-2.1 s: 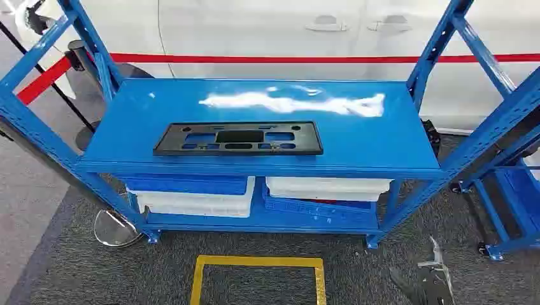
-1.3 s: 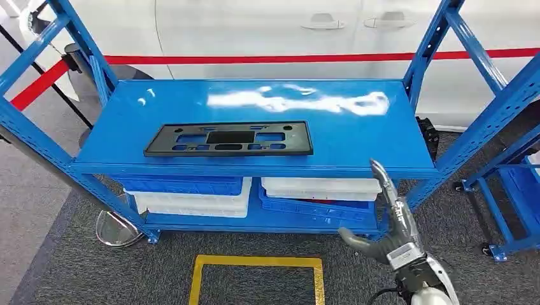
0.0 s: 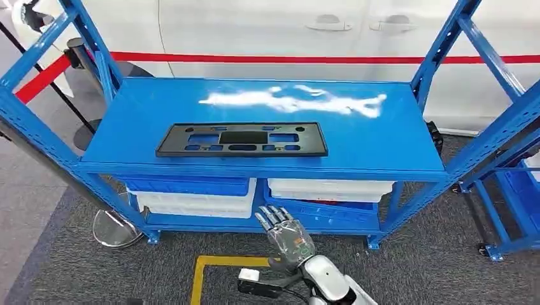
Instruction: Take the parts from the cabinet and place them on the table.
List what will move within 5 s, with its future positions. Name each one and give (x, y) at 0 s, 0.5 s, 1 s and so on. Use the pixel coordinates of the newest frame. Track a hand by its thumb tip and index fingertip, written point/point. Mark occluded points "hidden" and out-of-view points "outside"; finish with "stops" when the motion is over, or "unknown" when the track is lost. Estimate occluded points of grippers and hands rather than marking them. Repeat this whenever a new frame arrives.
black license plate holder: (243, 139) (245, 146) (248, 166) (251, 183) (244, 189) (249, 189) (250, 191) (255, 189) (252, 183) (257, 174) (240, 135)
right robot hand: (270, 261)/(256, 214) (250, 246)/(240, 194) (237, 235)/(228, 179) (237, 232)/(227, 177) (241, 231)/(230, 177) (249, 233)/(237, 181) (247, 227)/(235, 176) (245, 216)/(234, 170) (250, 204)/(243, 179) (255, 195)/(252, 174) (260, 165)/(272, 148)

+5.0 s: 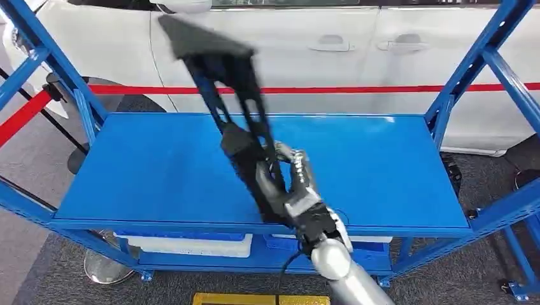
black license plate holder: (240, 135) (348, 135) (343, 187) (348, 205) (355, 213) (363, 222) (376, 225) (391, 226) (406, 228) (446, 236) (479, 246)
right robot hand: (260, 165)/(272, 148) (340, 187)/(356, 174) (337, 235)/(355, 222) (342, 252)/(361, 238) (349, 261)/(370, 247) (356, 270)/(378, 255) (369, 273)/(391, 259) (383, 275)/(406, 261) (397, 277)/(421, 262) (433, 279)/(462, 275) (469, 291)/(501, 286)

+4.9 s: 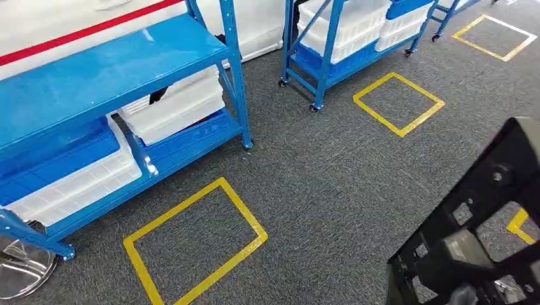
black license plate holder: (474, 244) (498, 253) (467, 233) (460, 231) (458, 233) (457, 234) (461, 235) (457, 234) (454, 229) stops
right robot hand: (464, 287)/(496, 283) (489, 304)/(519, 300) (452, 283)/(477, 271) (446, 280)/(470, 268) (443, 282)/(467, 271) (442, 282)/(467, 272) (445, 283)/(469, 273) (442, 281)/(467, 271) (439, 274)/(466, 265) stops

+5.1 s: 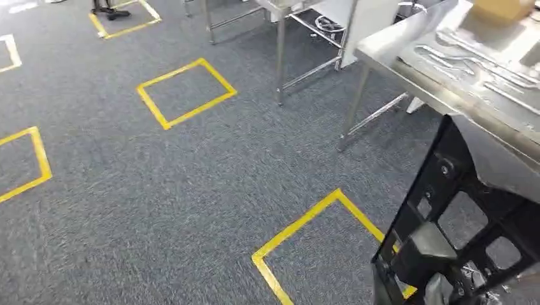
black license plate holder: (456, 231) (451, 233) (439, 229) (425, 225) (421, 222) (431, 218) (431, 208) (392, 171) (323, 181) (295, 185) (294, 177)
right robot hand: (439, 276)/(466, 268) (436, 277)/(462, 270) (428, 275)/(453, 266) (418, 271)/(440, 260) (416, 266)/(437, 253) (426, 258)/(446, 244) (426, 242)/(441, 225) (384, 195)/(380, 166) (320, 201)/(314, 184) (294, 205)/(288, 189) (293, 198)/(287, 182)

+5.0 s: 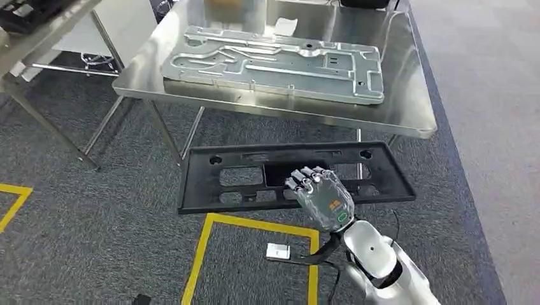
black license plate holder: (294, 177) (296, 174) (297, 179) (298, 183) (300, 183) (304, 178) (319, 178) (327, 188) (327, 197) (320, 194) (321, 196)
right robot hand: (293, 198)/(287, 182) (294, 196)/(288, 180) (295, 199)/(289, 183) (296, 203)/(290, 187) (298, 203)/(292, 187) (300, 197)/(295, 181) (308, 195)/(304, 164) (310, 205)/(308, 157) (310, 215)/(313, 158) (309, 213)/(314, 158) (309, 208)/(317, 154)

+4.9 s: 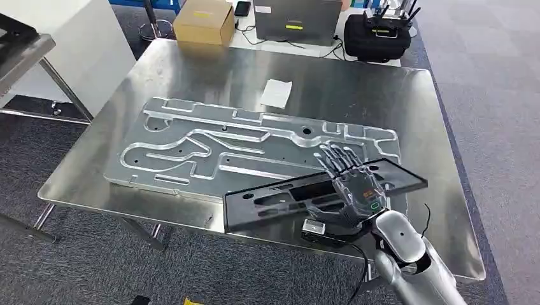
black license plate holder: (322, 194) (318, 203) (313, 209) (310, 201) (307, 184) (305, 157) (310, 133) (316, 114) (320, 96) (315, 84) (341, 81)
right robot hand: (309, 209)/(316, 154) (312, 205)/(321, 153) (314, 202)/(324, 151) (311, 203)/(321, 151) (308, 206)/(318, 152) (304, 212)/(315, 156) (302, 221)/(313, 164) (323, 232)/(331, 186) (358, 243)/(360, 214) outside outside

